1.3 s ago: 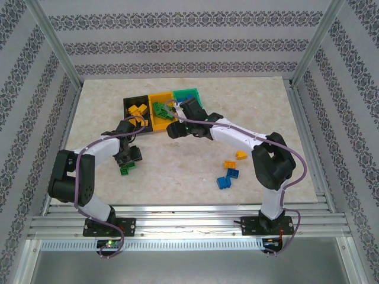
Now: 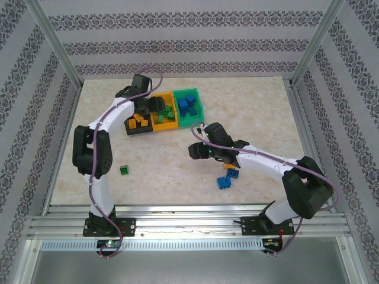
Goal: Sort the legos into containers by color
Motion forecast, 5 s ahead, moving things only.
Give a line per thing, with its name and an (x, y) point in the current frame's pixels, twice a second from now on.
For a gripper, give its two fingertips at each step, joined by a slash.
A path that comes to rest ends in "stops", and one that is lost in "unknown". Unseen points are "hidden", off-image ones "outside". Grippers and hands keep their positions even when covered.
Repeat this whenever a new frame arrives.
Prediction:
square green lego brick: (124, 170) (126, 168) (127, 167) (129, 166) hidden (166, 108) (166, 108) (166, 108) (166, 108) hidden hidden
robot's left gripper: (148, 110)/(161, 107) (125, 147)/(140, 145) (118, 174)/(133, 170) (127, 166)/(133, 165) (135, 119)/(142, 117) (157, 101)/(165, 100) (156, 111)/(167, 111) (149, 121)/(160, 121) (134, 131)/(144, 129) (120, 139)/(129, 134) (121, 139)/(130, 134)
robot's right gripper: (191, 150)/(202, 147) (193, 148)/(203, 146) (194, 152)/(204, 150) (194, 153)/(204, 151) (197, 150)/(208, 149) (211, 153)/(223, 153) (236, 150)/(249, 154) (235, 155)/(244, 157) (219, 143)/(223, 144) (159, 115)/(163, 114) (132, 101)/(142, 99)

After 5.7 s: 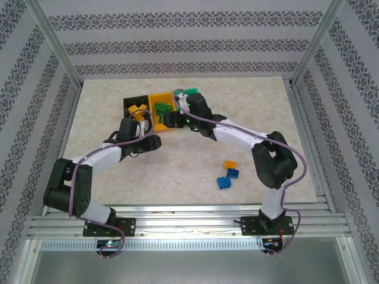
rectangular orange lego brick: (230, 164) (230, 164) (230, 164) hidden (227, 164) (207, 152) (174, 132) (140, 112) (143, 119) hidden hidden
robot's left gripper: (151, 145)/(160, 142) (187, 141)/(197, 143) (215, 148)/(225, 156) (222, 164)/(236, 169) (220, 160)/(234, 166) (216, 160)/(224, 163) (159, 120)/(168, 119) (135, 108)/(145, 106) (136, 111)/(151, 110) (160, 131)/(174, 134) (169, 136)/(183, 139)
robot's right gripper: (164, 118)/(174, 116) (210, 125)/(220, 127) (238, 136)/(247, 140) (245, 137)/(255, 142) (245, 137)/(255, 142) (244, 138)/(254, 142) (239, 139)/(248, 144) (225, 143)/(234, 147) (221, 158)/(232, 161) (221, 176)/(238, 178) (225, 172)/(242, 173)

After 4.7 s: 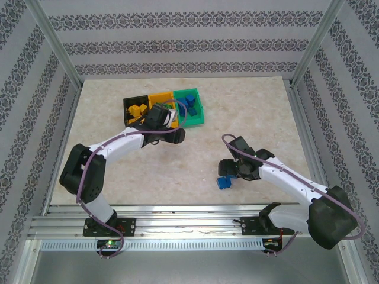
small blue lego brick: (232, 174) hidden hidden (188, 108) (188, 108) (188, 108) (188, 108) (188, 108) hidden hidden (190, 108)
large blue lego brick: (224, 182) (224, 182) (224, 182) (224, 182) (224, 182) (224, 182) (223, 182) hidden (184, 111) hidden (185, 114)
robot's left gripper: (167, 132)/(181, 135) (170, 136)/(184, 139) (168, 151)/(181, 154) (175, 157)/(188, 161) (181, 154)/(195, 157) (180, 153)/(193, 154) (177, 153)/(190, 154) (153, 144)/(165, 141) (147, 149)/(159, 145) (127, 143)/(142, 137) (100, 141)/(119, 133)
robot's right gripper: (223, 171)/(242, 172) (226, 172)/(236, 173) (208, 132)/(216, 133) (184, 101)/(197, 103) (208, 140)/(221, 141) (217, 176)/(231, 177) (216, 180)/(224, 179) (194, 128)/(201, 128) (179, 106)/(193, 106) (192, 116)/(206, 114) (242, 122)/(261, 125)

